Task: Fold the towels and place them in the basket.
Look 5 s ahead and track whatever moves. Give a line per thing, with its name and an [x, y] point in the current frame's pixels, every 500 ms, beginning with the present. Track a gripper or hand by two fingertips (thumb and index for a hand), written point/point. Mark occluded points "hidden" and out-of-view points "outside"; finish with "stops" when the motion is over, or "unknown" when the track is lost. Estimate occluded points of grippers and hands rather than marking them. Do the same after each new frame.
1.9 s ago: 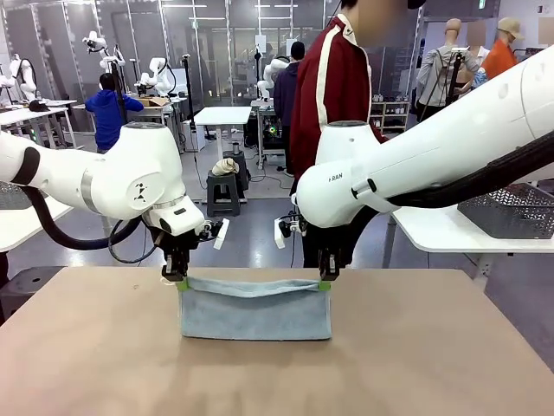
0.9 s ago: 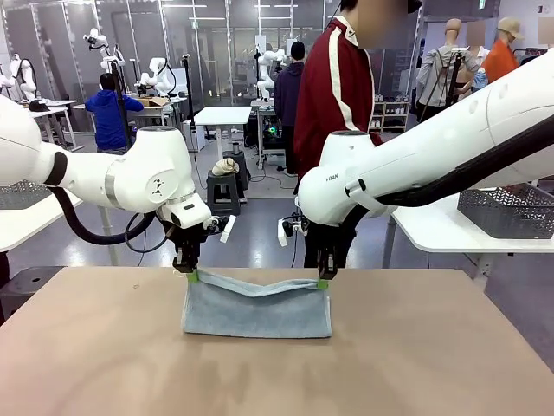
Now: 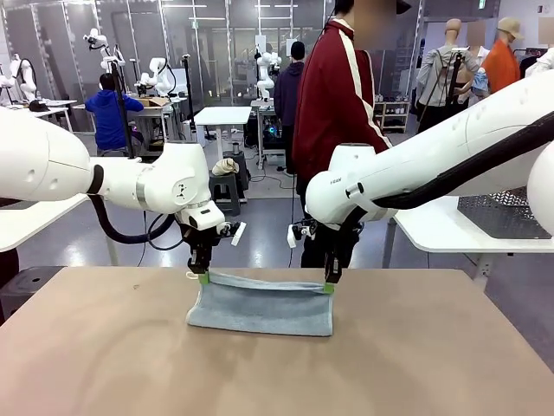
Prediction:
green towel: hidden hidden hidden [433, 206] [446, 217] [447, 219] stops
hand on the left: outside outside outside [453, 199]/[448, 207] [463, 214]/[462, 220] outside outside outside outside outside outside
robot's left gripper: [206, 281]/[207, 280] [208, 286]/[211, 280] [200, 281]/[206, 267] [174, 263]/[182, 244] [144, 265]/[154, 241] [123, 261]/[134, 235] [90, 265]/[109, 241] stops
robot's right gripper: [328, 291]/[328, 292] [327, 291]/[326, 297] [326, 275]/[325, 290] [332, 259]/[332, 278] [333, 266]/[317, 279] [334, 274]/[315, 286] [333, 272]/[314, 283] [336, 273]/[312, 282] [339, 293]/[304, 291] [338, 303]/[305, 293] [346, 310]/[314, 301]

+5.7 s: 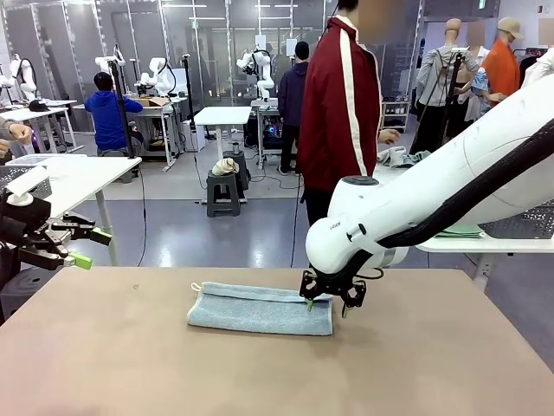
light blue towel: [261, 309] [261, 309] [261, 309] [261, 309] [266, 309] [277, 309] [277, 309] [269, 307] [259, 306] [251, 306] [245, 306]
green towel: [421, 159] [421, 159] [421, 159] [421, 159] [426, 152] [419, 147] hidden hidden hidden hidden [470, 148]
hand on the left: outside outside outside outside outside [400, 156]/[399, 164] [416, 141]/[417, 149] outside outside outside [477, 114]/[480, 121]
hand on the right: [394, 141]/[400, 136] [411, 140]/[417, 138] [413, 150]/[420, 148] [415, 154]/[422, 152] [424, 138]/[430, 136] [423, 115]/[429, 116] outside outside outside outside [441, 102]/[448, 107]
robot's right gripper: [342, 317]/[310, 310] [337, 320]/[310, 314] [332, 320]/[317, 317] [324, 316]/[324, 316] [325, 316]/[323, 316] [342, 311]/[341, 311] [338, 299]/[337, 299] [317, 273]/[316, 273] [279, 277]/[278, 277] [240, 280]/[239, 280] [228, 291]/[226, 291]

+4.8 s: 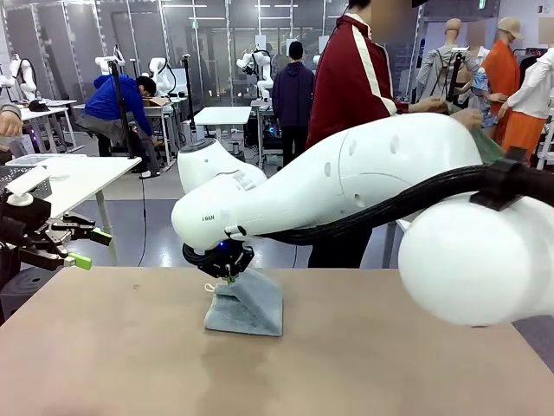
green towel: [474, 140] [463, 159] [452, 177] hidden hidden hidden hidden hidden hidden hidden hidden
robot's right gripper: [232, 285]/[230, 285] [221, 302]/[220, 303] [222, 301]/[205, 302] [232, 289]/[202, 290] [279, 280]/[244, 279] [288, 281]/[253, 279] [287, 281]/[252, 279] [287, 281]/[252, 279] [282, 300]/[249, 295] [289, 303]/[258, 296] [283, 306]/[254, 297]

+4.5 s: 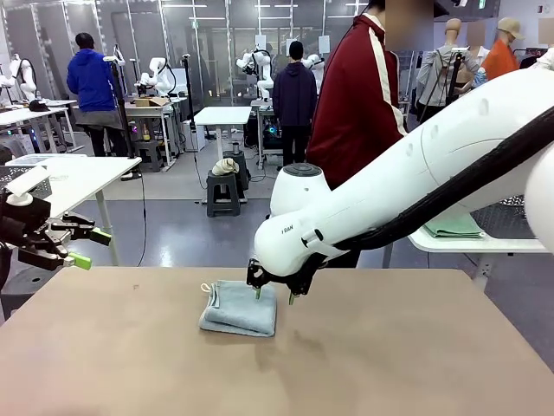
light blue towel: [240, 309] [240, 309] [240, 309] [240, 309] [240, 309] [241, 309] [271, 306] [289, 304] [301, 302] [356, 293] [405, 289]
hand on the left: outside outside outside outside outside outside outside [417, 168]/[416, 177] [418, 170]/[417, 179] [421, 182]/[418, 191] [431, 185]/[426, 194]
robot's right gripper: [289, 303]/[258, 296] [283, 306]/[254, 297] [281, 310]/[252, 302] [273, 310]/[258, 306] [266, 312]/[265, 312] [268, 311]/[266, 311] [301, 302]/[299, 302] [315, 301]/[313, 301] [319, 299]/[318, 299] [374, 289]/[373, 289] [436, 283]/[434, 283]

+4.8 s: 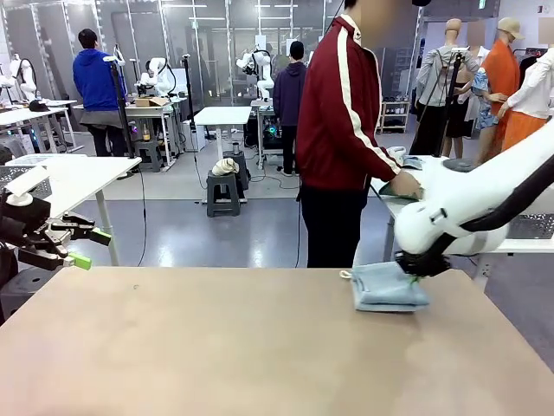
light blue towel: [389, 288] [428, 291] [438, 291] stops
white towel: [390, 158] [390, 158] [390, 158] [390, 158] [390, 158] [390, 158] [390, 158] [390, 158] [390, 158] [384, 165] [376, 174]
green towel: [401, 191] [426, 189] [439, 209] [446, 218] [449, 218] stops
hand on the left: [422, 189]/[419, 198] [445, 180]/[436, 188] [459, 201]/[455, 211] [465, 224]/[459, 233] [453, 225]/[457, 234] [386, 225]/[396, 236] [353, 225]/[366, 234] [361, 230]/[371, 237] [352, 231]/[363, 238] [356, 208]/[363, 216] [365, 180]/[365, 189]
hand on the right: outside outside outside outside outside outside outside outside [390, 160]/[401, 158] [383, 152]/[393, 152] [376, 141]/[382, 144]
robot's right gripper: [412, 284]/[410, 284] [459, 288]/[457, 288] [470, 287]/[457, 285] [486, 283]/[456, 280] [526, 262]/[487, 255] [552, 263]/[508, 254] stops

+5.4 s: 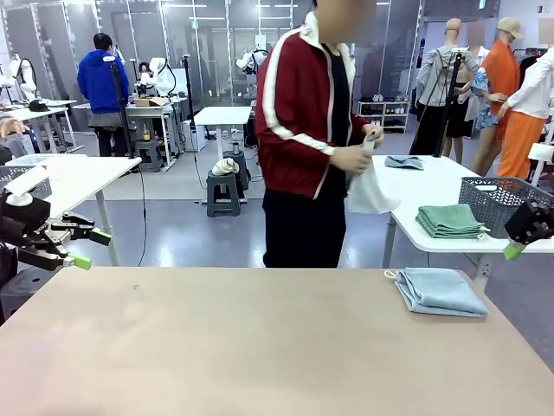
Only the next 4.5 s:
white towel: [370, 180] [281, 208] [259, 241] [258, 229] [250, 289] [241, 349] [241, 355] [243, 348] [244, 341] [244, 341]
hand on the left: [371, 158]/[367, 166] [292, 179]/[286, 186] [220, 211]/[223, 222] [198, 195]/[203, 205] [190, 243]/[190, 256] [182, 290]/[177, 306] [186, 285]/[181, 300] [193, 267]/[189, 279] [198, 255]/[194, 263] [206, 263]/[200, 270]
hand on the right: [370, 133]/[374, 138] [300, 154]/[303, 161] [293, 199]/[295, 205] [306, 200]/[312, 207] [308, 246]/[311, 253] [310, 292]/[311, 299] [313, 287]/[318, 296] [316, 271]/[327, 281] [319, 253]/[332, 263] [316, 234]/[321, 241]

